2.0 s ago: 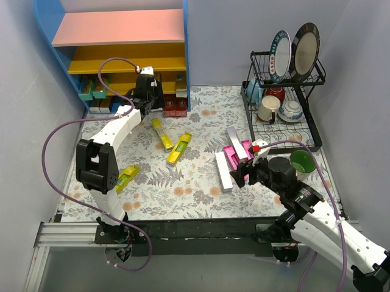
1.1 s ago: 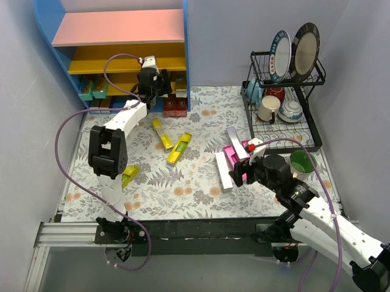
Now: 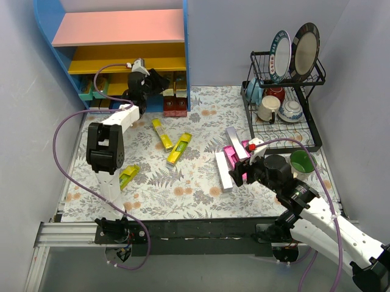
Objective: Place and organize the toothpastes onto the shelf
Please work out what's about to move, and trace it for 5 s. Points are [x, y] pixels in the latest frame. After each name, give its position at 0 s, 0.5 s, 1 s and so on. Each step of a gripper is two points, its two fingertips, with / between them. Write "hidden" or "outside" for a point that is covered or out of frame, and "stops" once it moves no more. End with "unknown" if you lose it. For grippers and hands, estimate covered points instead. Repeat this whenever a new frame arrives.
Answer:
silver toothpaste box: [224, 172] [224, 172] [224, 172] [224, 172] [224, 172] [223, 172] [220, 171] [213, 163] [212, 157] [214, 157] [216, 157]
robot's left gripper: [163, 84]/[169, 81] [166, 83]/[174, 81] [156, 82]/[172, 78] [137, 104]/[155, 96] [137, 149]/[156, 141] [135, 152]/[155, 146] [137, 151]/[157, 146] [149, 151]/[167, 146] [187, 164]/[205, 167] [203, 173]/[224, 180] [205, 165]/[223, 170]
robot's right gripper: [229, 171]/[244, 161] [229, 171]/[244, 161] [229, 170]/[244, 160] [228, 169]/[243, 161] [224, 177]/[239, 172] [217, 177]/[231, 172] [211, 171]/[223, 168] [205, 161]/[213, 160] [204, 153]/[211, 154] [211, 150]/[216, 153] [213, 151]/[217, 155]

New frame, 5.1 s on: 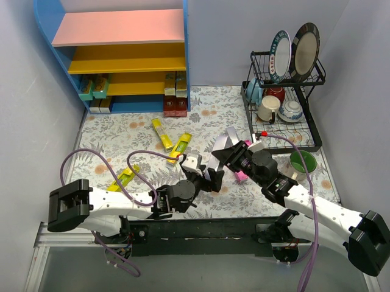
silver toothpaste box: [216, 157] [216, 157] [198, 143] [159, 103] [125, 61] [96, 60] [92, 60] [92, 60] hidden hidden hidden
robot's left gripper: [206, 165]/[223, 170] [211, 167]/[221, 170] [197, 159]/[207, 161] [153, 115]/[163, 114] [123, 78]/[132, 76] [92, 69]/[100, 66] [74, 65]/[91, 57] [71, 66]/[87, 59] [84, 61]/[102, 56] [79, 65]/[92, 61] [73, 63]/[82, 60]
robot's right gripper: [213, 151]/[217, 155] [214, 150]/[218, 154] [221, 145]/[231, 151] [231, 147]/[249, 148] [234, 147]/[255, 145] [231, 150]/[251, 146] [228, 152]/[248, 147] stops

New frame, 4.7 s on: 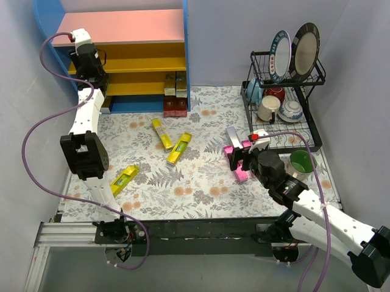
silver toothpaste box: [236, 144] [236, 144] [236, 144] [236, 144] [236, 144] [237, 145] [226, 154] [220, 155] [217, 156] [215, 155] [211, 155]
pink toothpaste box: [235, 164] [235, 164] [235, 164] [235, 164] [235, 164] [235, 164] [228, 171] [218, 178] [218, 179] [216, 181] [216, 182]
robot's left gripper: [79, 64]/[88, 60] [70, 63]/[79, 59] [67, 65]/[83, 57] [82, 80]/[104, 69] [132, 131]/[153, 128] [143, 138]/[164, 138] [144, 138]/[165, 138] [145, 140]/[166, 140] [148, 141]/[168, 141] [150, 143]/[170, 143] [150, 143]/[170, 144]
robot's right gripper: [228, 153]/[248, 148] [228, 154]/[247, 149] [227, 152]/[246, 146] [226, 131]/[245, 127] [225, 138]/[241, 135] [225, 144]/[238, 141] [216, 152]/[227, 148] [214, 151]/[219, 150] [209, 152]/[222, 150] [215, 161]/[224, 161] [207, 160]/[217, 159]

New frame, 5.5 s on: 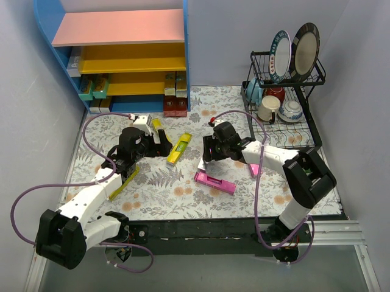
silver toothpaste box: [207, 155] [208, 155] [208, 155] [208, 155] [207, 139] [208, 144] [213, 144] [215, 144] stops
robot's left gripper: [153, 144]/[172, 145] [178, 152]/[198, 157] [193, 158]/[212, 164] [199, 162]/[208, 165] [200, 151]/[208, 152] [201, 156]/[206, 155] [208, 156]/[211, 156] [210, 155]/[213, 155] [194, 147]/[207, 152] [199, 152]/[218, 166] [200, 153]/[217, 163]
robot's right gripper: [204, 157]/[215, 155] [216, 148]/[231, 146] [233, 151]/[252, 150] [234, 154]/[253, 153] [228, 149]/[243, 148] [218, 137]/[225, 137] [217, 131]/[220, 132] [219, 129]/[219, 129] [220, 130]/[221, 131] [222, 133]/[225, 136] [223, 132]/[225, 135]

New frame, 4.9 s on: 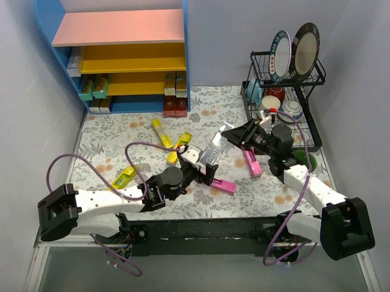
silver toothpaste box: [217, 145] [217, 144] [198, 134] [160, 104] [123, 68] [106, 59] [95, 61] [93, 61] hidden hidden hidden
robot's left gripper: [200, 153]/[218, 165] [204, 155]/[215, 161] [196, 153]/[206, 157] [152, 116]/[163, 117] [114, 80]/[125, 78] [91, 72]/[100, 69] [79, 67]/[94, 62] [77, 65]/[90, 61] [81, 62]/[96, 59] [81, 67]/[93, 64] [74, 67]/[90, 63]
robot's right gripper: [223, 132]/[225, 135] [223, 131]/[225, 135] [223, 131]/[230, 137] [233, 140]/[246, 142] [236, 143]/[253, 143] [232, 147]/[250, 143] [232, 147]/[250, 143] [231, 147]/[249, 143] stops

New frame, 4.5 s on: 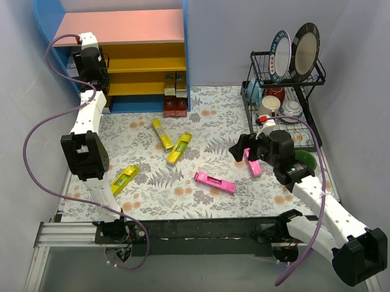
pink toothpaste box: [215, 182] [215, 182] [215, 182] [215, 182] [215, 182] [215, 182] [215, 183] [215, 183] [213, 180] [211, 171] [211, 165]
robot's left gripper: [81, 67]/[93, 64] [73, 68]/[89, 63] [73, 68]/[94, 62] [56, 62]/[78, 48] [54, 89]/[63, 70] [79, 89]/[88, 72] [124, 118]/[139, 107] [135, 148]/[152, 142] [137, 153]/[156, 149] [139, 153]/[157, 150] [170, 163]/[189, 163]
robot's right gripper: [230, 148]/[247, 144] [229, 148]/[246, 144] [228, 149]/[245, 145] [228, 152]/[245, 147] [226, 156]/[242, 149] [226, 161]/[242, 154] [221, 185]/[233, 178] [210, 192]/[221, 179] [208, 190]/[216, 181] [205, 166]/[216, 166] [209, 158]/[227, 159]

